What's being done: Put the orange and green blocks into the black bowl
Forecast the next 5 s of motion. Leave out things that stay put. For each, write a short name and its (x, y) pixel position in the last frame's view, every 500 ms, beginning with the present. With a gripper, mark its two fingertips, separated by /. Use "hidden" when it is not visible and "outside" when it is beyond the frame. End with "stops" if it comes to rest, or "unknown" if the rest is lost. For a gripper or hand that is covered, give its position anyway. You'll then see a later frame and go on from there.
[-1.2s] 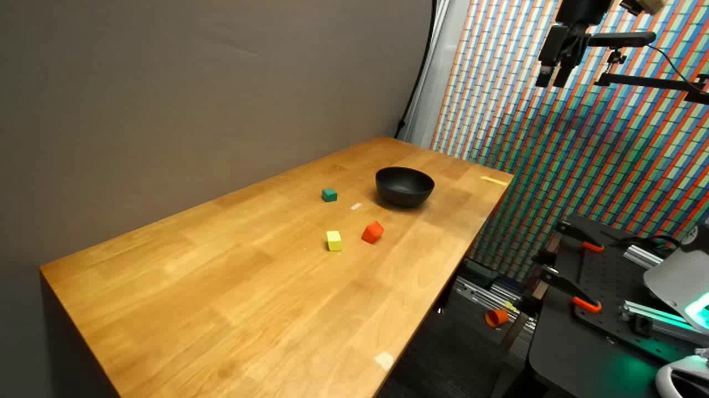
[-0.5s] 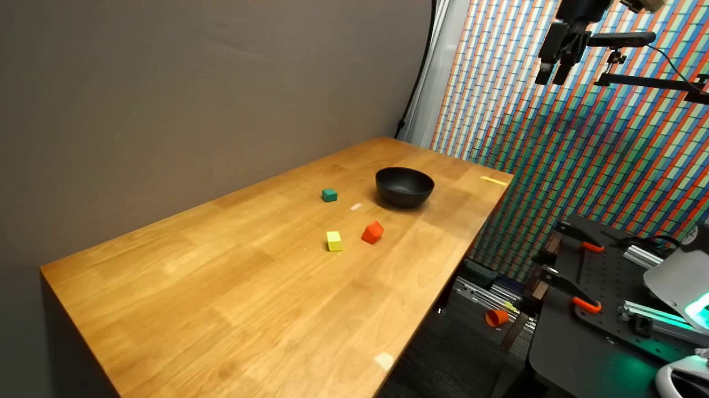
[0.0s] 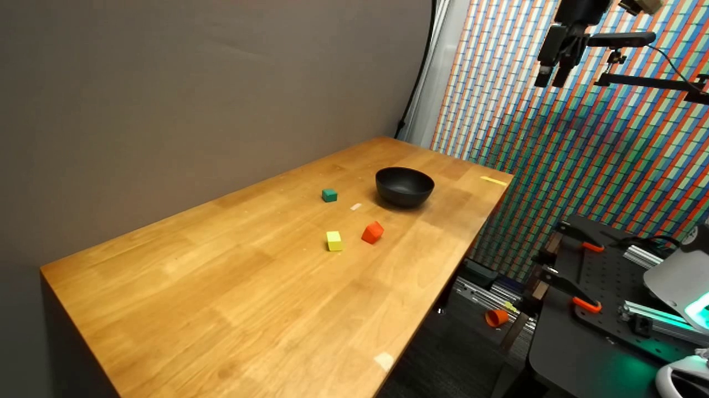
orange block: (372, 232) (372, 232) (372, 232) (372, 232) (372, 232) (371, 233) (369, 233) (369, 229) (376, 210) (389, 180) (398, 192)
gripper: (556, 87)/(540, 87) (508, 120)/(495, 126) (448, 161)/(437, 171) (406, 197)/(395, 210) (393, 209)/(380, 220) (388, 223)/(374, 235) (381, 228)/(367, 240) (375, 233)/(368, 239) (375, 206)/(368, 212) (397, 157)/(389, 164) (403, 159)/(385, 170)

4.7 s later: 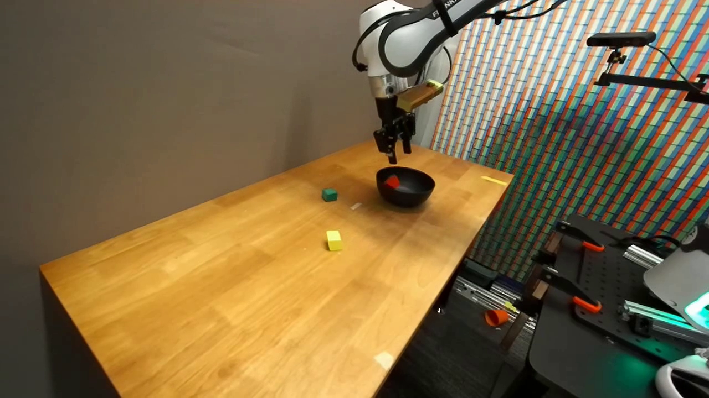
orange block: (391, 182) (400, 193) stops
green block: (329, 195) (329, 195) (329, 195) (329, 195) (329, 195) (330, 194) (342, 186) (354, 159) (376, 138) (386, 148) (394, 171)
gripper: (406, 154)/(394, 163) (392, 165)/(375, 175) (368, 185)/(355, 194) (349, 190)/(333, 200) (337, 184)/(319, 195) (337, 191)/(323, 200) (342, 190)/(335, 195) (355, 159)/(348, 165) (379, 136)/(371, 142) (390, 149)/(381, 153) (401, 159)/(390, 163)

